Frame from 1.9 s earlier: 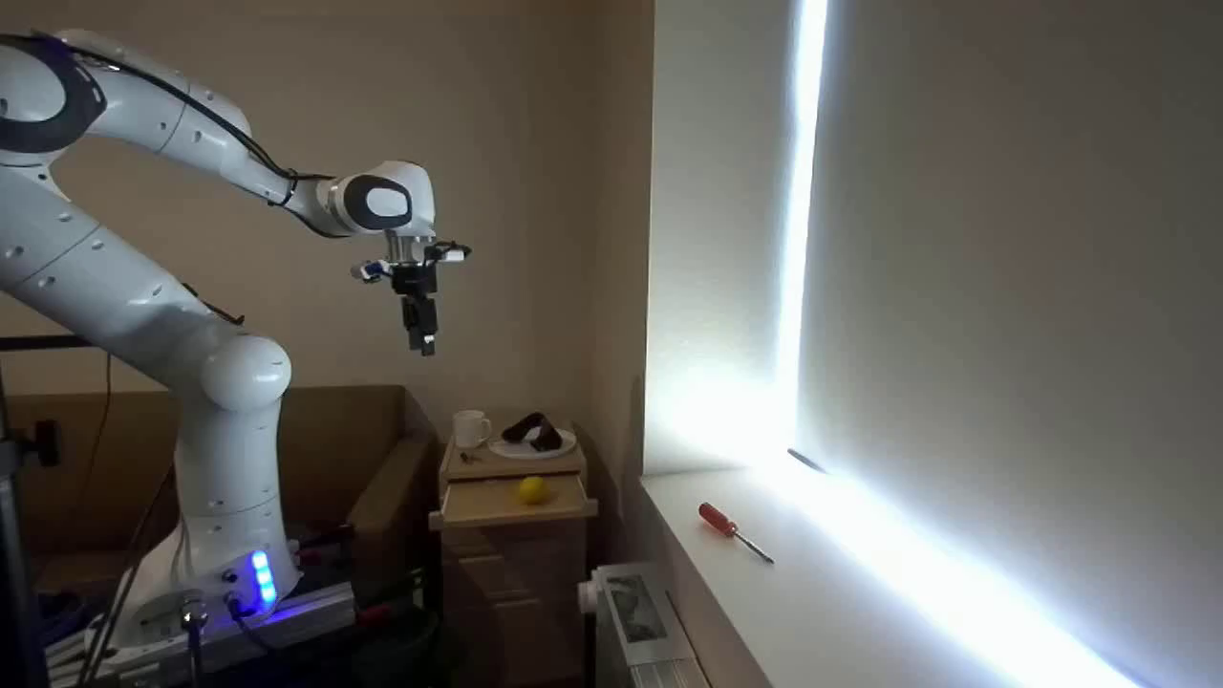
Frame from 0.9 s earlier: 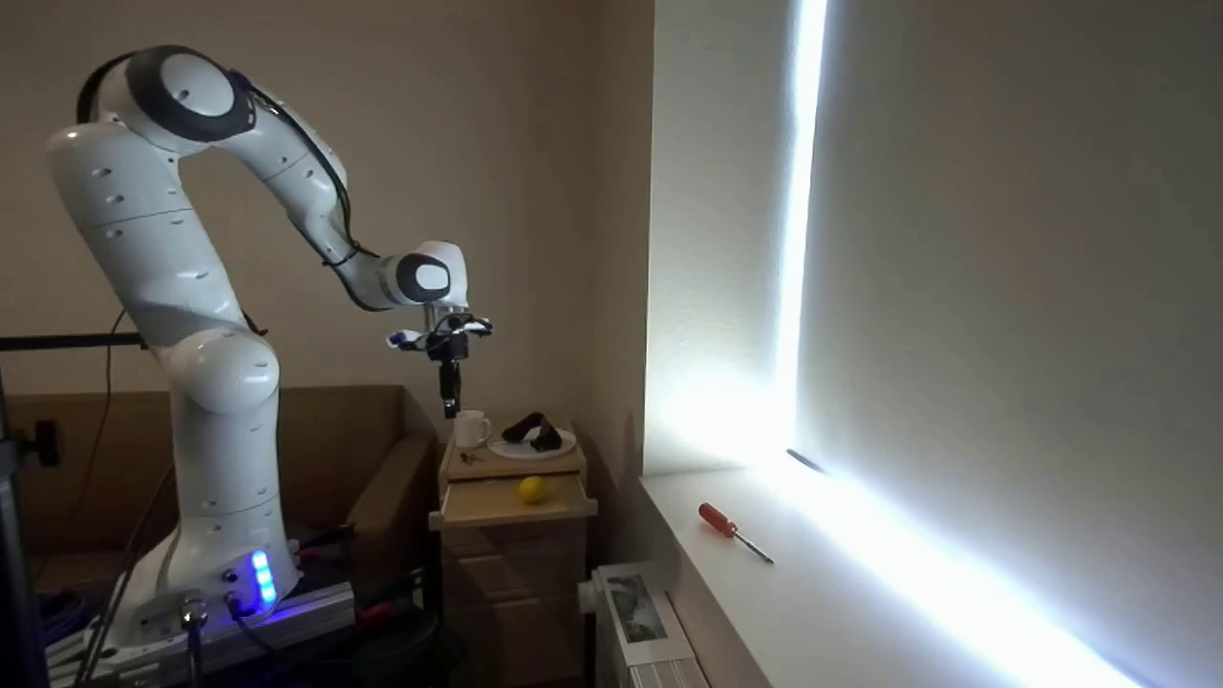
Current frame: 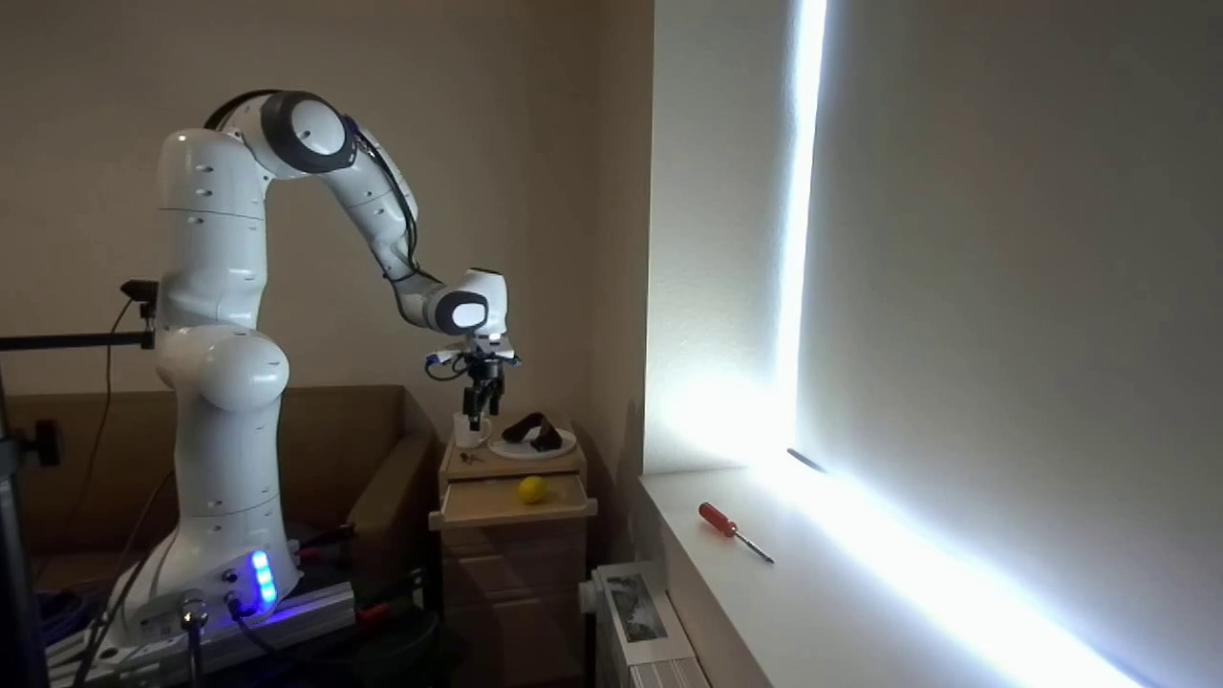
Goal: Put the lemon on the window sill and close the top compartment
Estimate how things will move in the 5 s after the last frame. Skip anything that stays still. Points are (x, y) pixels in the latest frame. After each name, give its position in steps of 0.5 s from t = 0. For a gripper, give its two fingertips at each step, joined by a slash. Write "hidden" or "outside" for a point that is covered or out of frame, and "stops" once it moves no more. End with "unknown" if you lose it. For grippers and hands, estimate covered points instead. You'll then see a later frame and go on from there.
yellow lemon: (533, 491) (533, 491) (533, 491) (533, 491) (534, 491) (538, 488) (556, 474) (578, 466) (615, 478) (642, 481) (660, 487)
gripper: (478, 430)/(494, 415) (492, 451)/(515, 436) (495, 463)/(520, 448) (517, 481)/(544, 465) (520, 494)/(549, 479) (526, 494)/(548, 484) (534, 487)/(555, 476) (567, 465)/(590, 456) (609, 483)/(640, 477) (623, 483)/(655, 478) (633, 493)/(663, 488)

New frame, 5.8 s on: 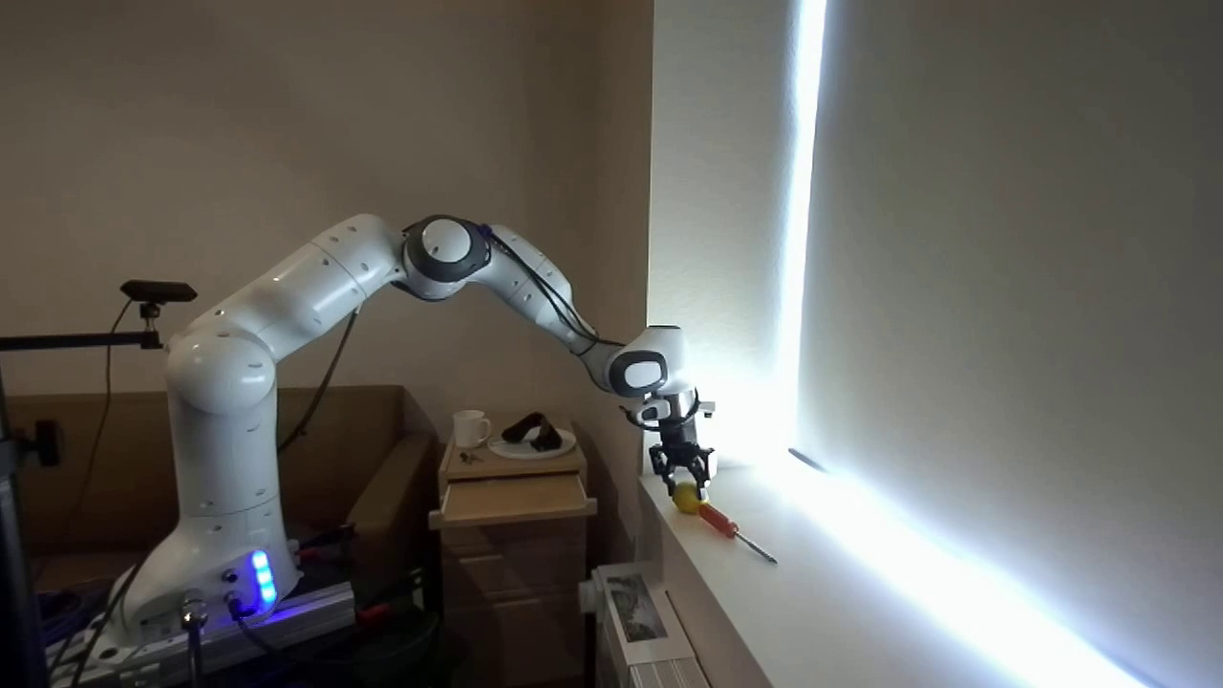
gripper: (675, 495)/(702, 498) (675, 488)/(704, 493) (675, 465)/(714, 464) (635, 441)/(678, 438) (597, 447)/(640, 445) (565, 479)/(608, 481) (508, 503)/(550, 509) (478, 511)/(518, 518) (458, 532)/(496, 541) (452, 562)/(488, 557) (475, 556)/(508, 540)

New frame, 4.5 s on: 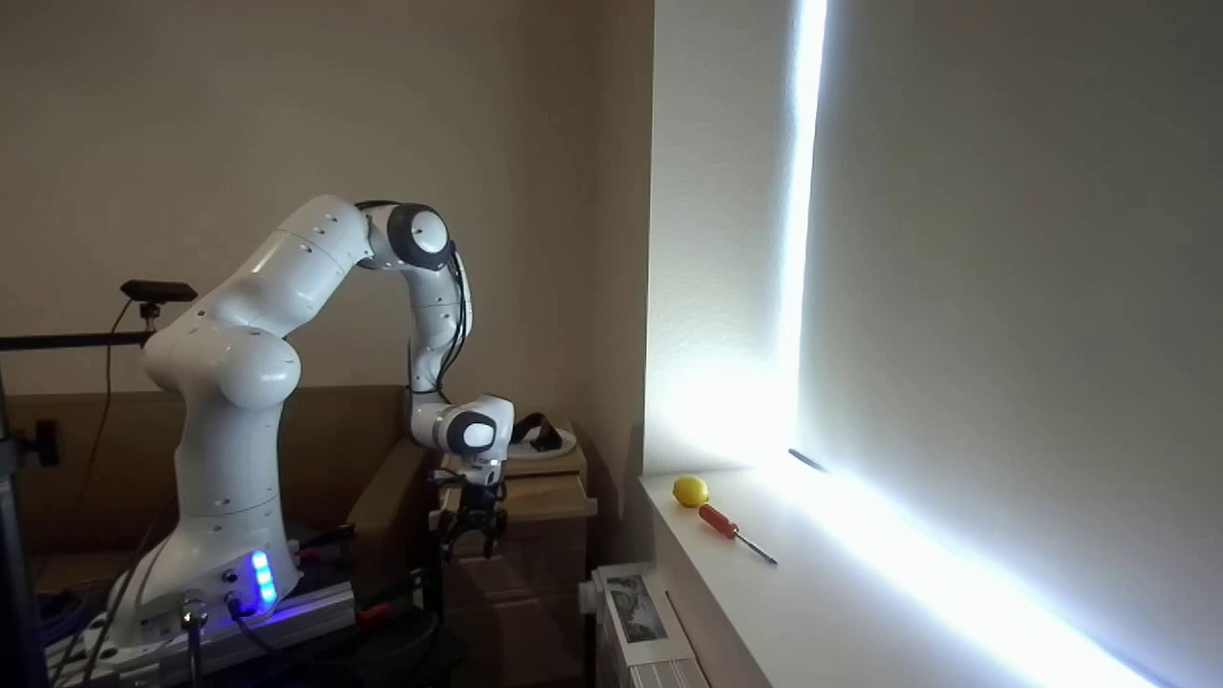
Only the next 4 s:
gripper: (450, 561)/(486, 557) (475, 558)/(508, 542) (471, 521)/(503, 505) (456, 508)/(487, 494) (466, 514)/(498, 500) (480, 522)/(513, 508) (469, 514)/(500, 501) (462, 511)/(492, 497) (461, 511)/(489, 497)

